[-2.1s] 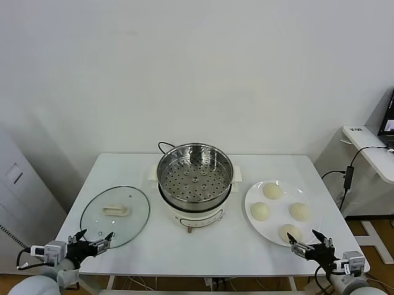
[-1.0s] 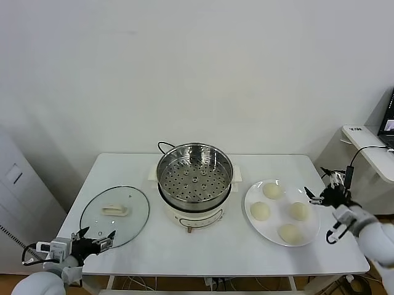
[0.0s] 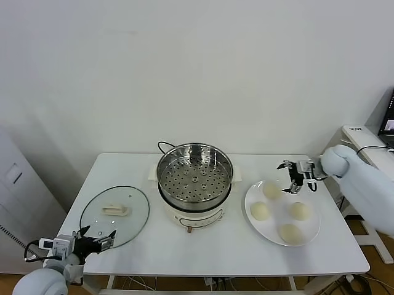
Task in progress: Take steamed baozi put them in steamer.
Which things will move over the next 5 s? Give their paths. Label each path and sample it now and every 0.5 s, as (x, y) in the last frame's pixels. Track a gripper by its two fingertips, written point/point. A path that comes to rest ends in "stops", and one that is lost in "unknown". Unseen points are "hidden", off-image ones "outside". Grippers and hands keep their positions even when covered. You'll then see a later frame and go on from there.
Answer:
white baozi: (272, 191) (272, 191) (272, 191) (272, 190) (276, 186) (266, 161) (231, 139) (204, 146) (199, 161) (197, 165) (196, 165)
robot's right gripper: (278, 171)/(282, 191) (272, 177)/(279, 195) (270, 182)/(276, 198) (270, 186)/(274, 197) (273, 183)/(277, 193) (264, 152)/(271, 162) (219, 134)/(229, 141) (196, 148)/(208, 151) (193, 163)/(204, 165) (192, 166)/(203, 168) (187, 164)/(208, 167)

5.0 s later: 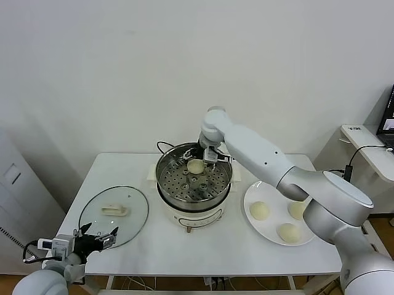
white baozi: (260, 211) (260, 211) (260, 211) (260, 211) (260, 211) (260, 211) (260, 211) (258, 209) (252, 188) (245, 168) (230, 159)
robot's right gripper: (187, 163)/(208, 167) (199, 147)/(220, 154) (229, 145)/(247, 160) (252, 162)/(264, 181) (259, 183)/(268, 202) (260, 197)/(268, 217) (258, 203)/(264, 220) (258, 207)/(261, 217) (261, 198)/(265, 207) (257, 165)/(260, 175) (221, 152)/(222, 161)

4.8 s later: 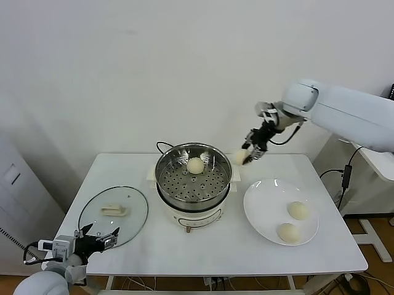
white baozi: (242, 157) (215, 162) (189, 168) (176, 175) stops
robot's right gripper: (240, 154)/(243, 164) (201, 156)/(202, 166) (183, 167)/(183, 176) (179, 173)/(178, 183) (180, 168)/(179, 187) (209, 151)/(211, 171) (259, 161)/(266, 182) (282, 189)/(291, 210) (284, 211)/(295, 233) (285, 222)/(295, 241) (287, 228)/(292, 239)

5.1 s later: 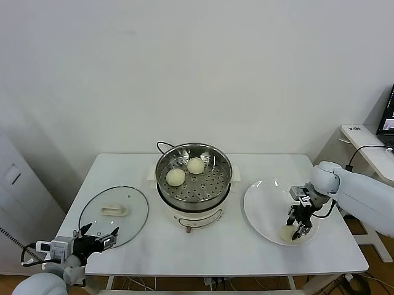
white baozi: (289, 233) (281, 194) (245, 156) (205, 159) (192, 178) (194, 190) (192, 192) stops
robot's right gripper: (288, 229)/(293, 239) (283, 193)/(287, 203) (243, 148)/(249, 157) (194, 157)/(204, 163) (187, 179)/(198, 182) (191, 195)/(202, 195) (185, 194)/(205, 195) (195, 162)/(218, 167) (245, 148)/(265, 162) (284, 168)/(298, 186) (296, 188)/(307, 207)

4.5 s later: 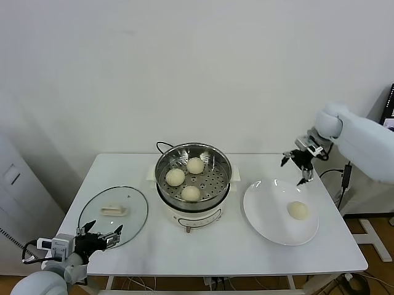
white baozi: (299, 211) (299, 211) (299, 211) (298, 205) (296, 198) (290, 187) (261, 164) (233, 162) (218, 167) (215, 173) (214, 178)
robot's right gripper: (284, 168)/(298, 186) (296, 188)/(307, 207) (295, 196)/(305, 215) (296, 203)/(303, 218) (296, 205)/(301, 214) (290, 183)/(295, 192) (261, 160)/(264, 170) (233, 157)/(234, 166) (218, 164)/(218, 173) (217, 173)/(217, 183) (214, 169)/(212, 188)

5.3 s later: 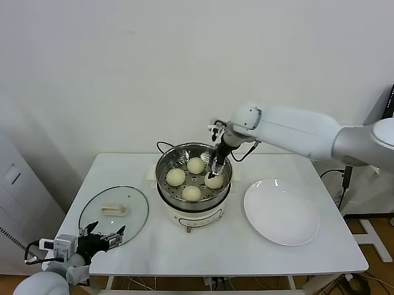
glass lid with cream handle: (114, 217) (114, 217) (114, 217) (114, 217) (114, 217) (114, 217) (114, 217) (114, 217) (114, 217) (112, 216) (103, 208)
robot's left gripper: (97, 226)/(122, 229) (95, 222)/(121, 225) (92, 217)/(118, 220) (86, 213)/(113, 219) (76, 205)/(100, 218) (95, 205)/(106, 221) (105, 203)/(110, 219) (108, 199)/(112, 214) (109, 195)/(113, 209) (111, 196)/(113, 204) (103, 193)/(103, 194)
robot's right gripper: (214, 161)/(211, 180) (216, 133)/(207, 149) (249, 116)/(232, 126) (283, 135)/(262, 139) (299, 165)/(277, 166) (301, 180)/(279, 182) (299, 185)/(277, 186) (297, 185)/(275, 188) (298, 187)/(276, 190) (299, 189)/(277, 191) (297, 185)/(275, 188)

